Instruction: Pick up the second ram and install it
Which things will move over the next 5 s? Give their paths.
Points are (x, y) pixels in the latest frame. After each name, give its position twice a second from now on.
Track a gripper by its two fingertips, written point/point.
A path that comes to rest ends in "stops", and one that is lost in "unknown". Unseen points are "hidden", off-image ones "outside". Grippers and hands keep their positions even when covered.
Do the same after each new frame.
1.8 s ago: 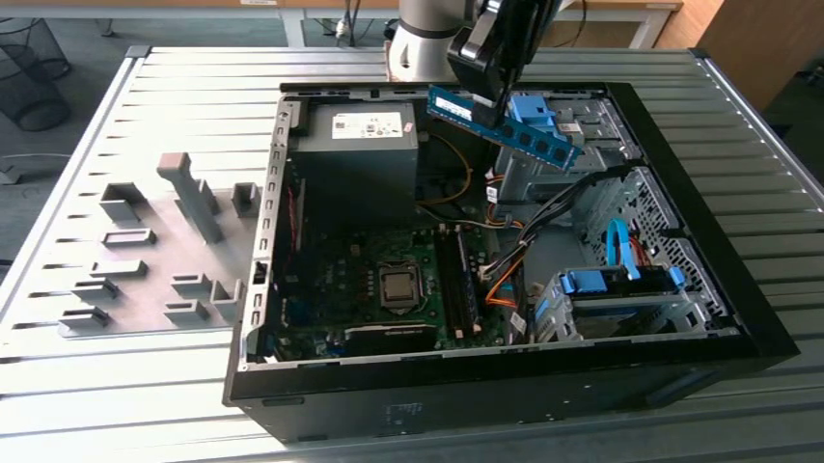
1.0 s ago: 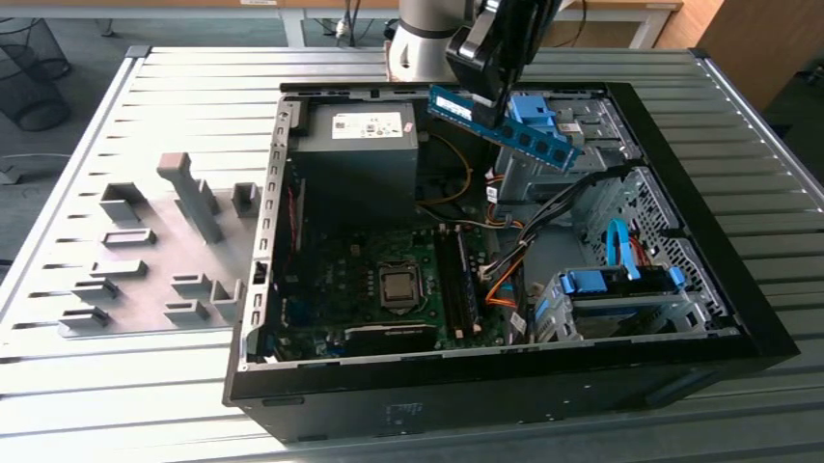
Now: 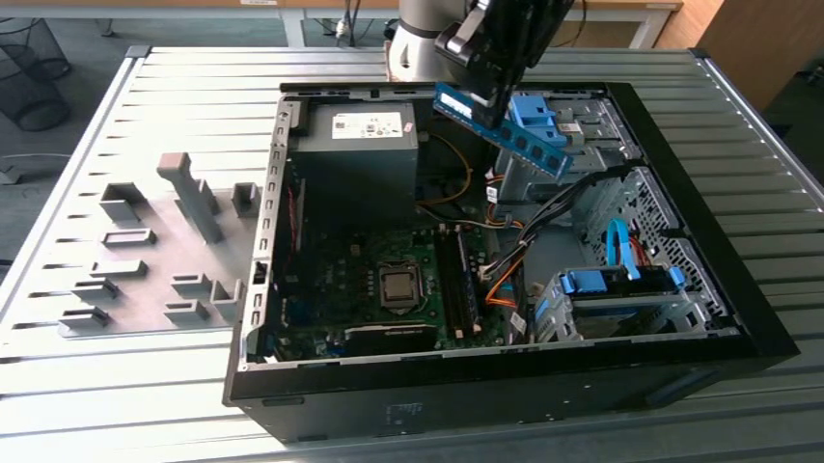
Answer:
blue RAM stick: (501, 131) (501, 131) (501, 131) (501, 131) (500, 132) (500, 134) (500, 134) (499, 137) (497, 141) (495, 145) (493, 149)

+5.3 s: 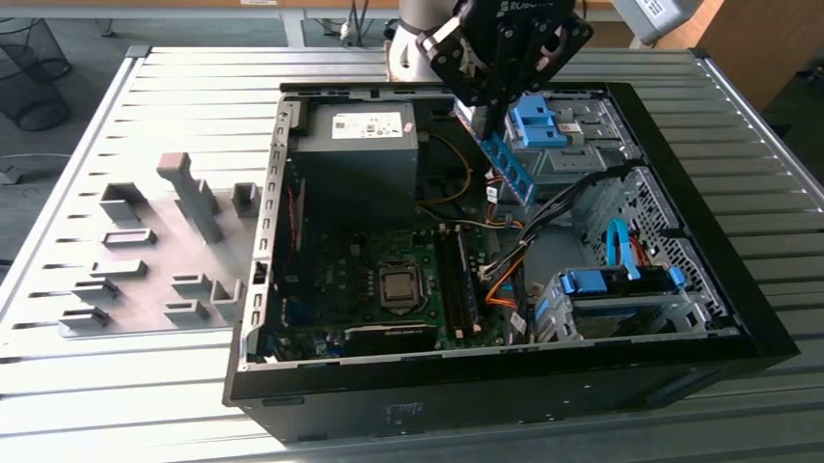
blue RAM stick: (493, 149) (493, 149) (493, 151) (492, 153) (490, 158) (489, 159) (489, 159) (489, 159) (488, 164) (486, 172) (484, 179)
gripper: (486, 140)/(481, 141) (485, 140)/(481, 141) (485, 141)/(481, 142) (485, 143)/(481, 144) (485, 145)/(481, 146) (485, 146)/(481, 147) (485, 146)/(481, 147) (485, 146)/(481, 147) (484, 149)/(480, 149) (483, 155)/(479, 156) (481, 163)/(477, 163)

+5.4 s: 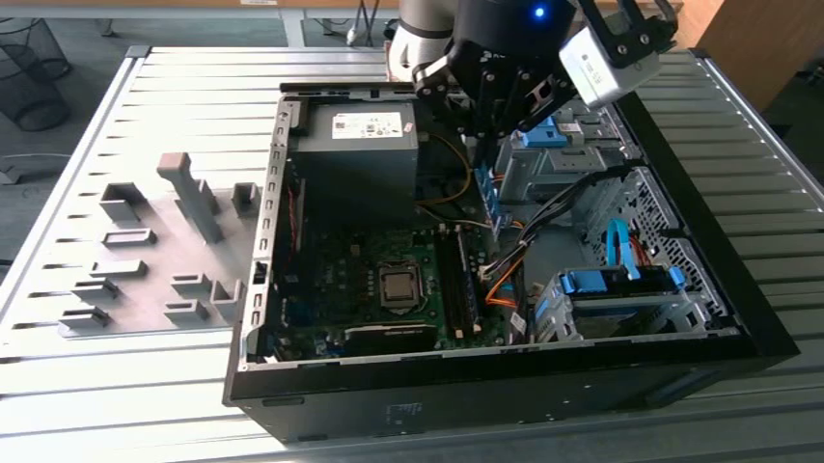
blue RAM stick: (483, 185) (482, 190) (480, 195) (479, 200) (479, 201) (479, 201) (478, 202) (477, 206) (476, 211) stops
gripper: (480, 168)/(476, 168) (478, 175)/(474, 175) (476, 180)/(472, 180) (475, 183)/(472, 183) (475, 183)/(472, 183) (475, 183)/(472, 183) (475, 184)/(472, 184) (475, 187)/(471, 187) (473, 192)/(470, 192) stops

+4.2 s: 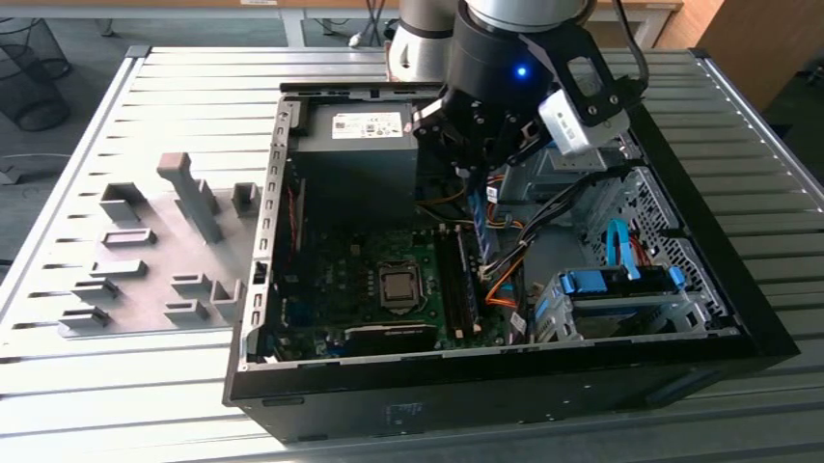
blue RAM stick: (475, 213) (475, 214) (475, 215) (475, 215) (474, 219) (473, 224) (473, 228) (472, 230) stops
gripper: (473, 194)/(469, 194) (473, 196)/(469, 196) (473, 196)/(469, 196) (473, 196)/(469, 196) (472, 199)/(468, 199) (470, 204)/(467, 204) (470, 208)/(466, 208) stops

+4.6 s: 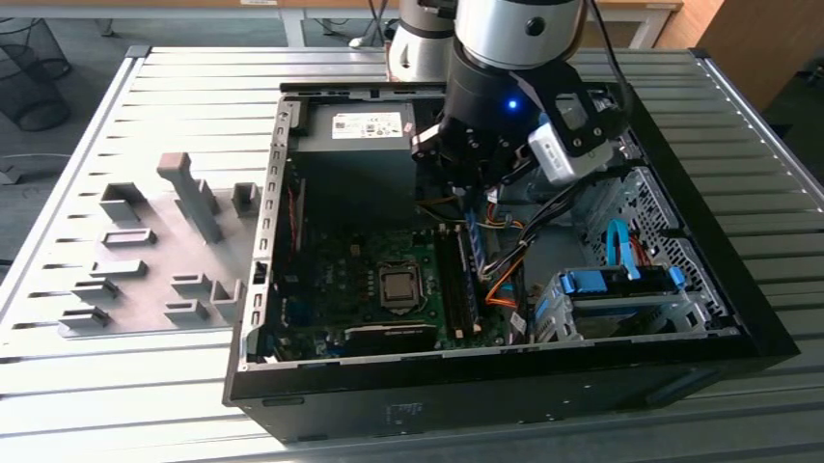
blue RAM stick: (471, 231) (470, 235) (469, 239) (468, 243) (467, 248) (465, 252) (464, 254) (463, 255) (463, 255) (461, 259) (458, 264)
gripper: (469, 210)/(465, 210) (468, 214)/(465, 214) (467, 217)/(464, 217) (467, 220)/(463, 220) (465, 225)/(462, 225) (464, 230)/(461, 230) (463, 233)/(460, 233) (463, 233)/(460, 233) (463, 233)/(460, 233) (459, 235)/(455, 235) (454, 239)/(451, 239)

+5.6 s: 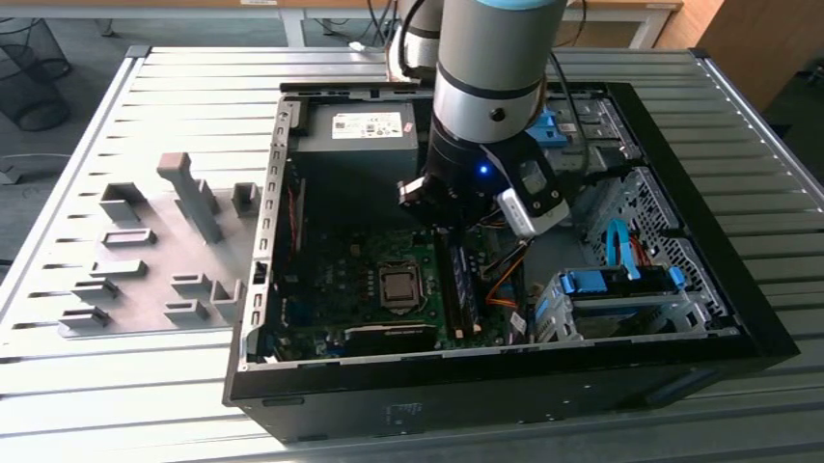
gripper: (453, 244)/(449, 244) (452, 244)/(449, 245) (452, 244)/(449, 244) (452, 249)/(449, 249) (452, 250)/(449, 250) (452, 252)/(449, 252) (452, 256)/(449, 256) (451, 258)/(448, 258) stops

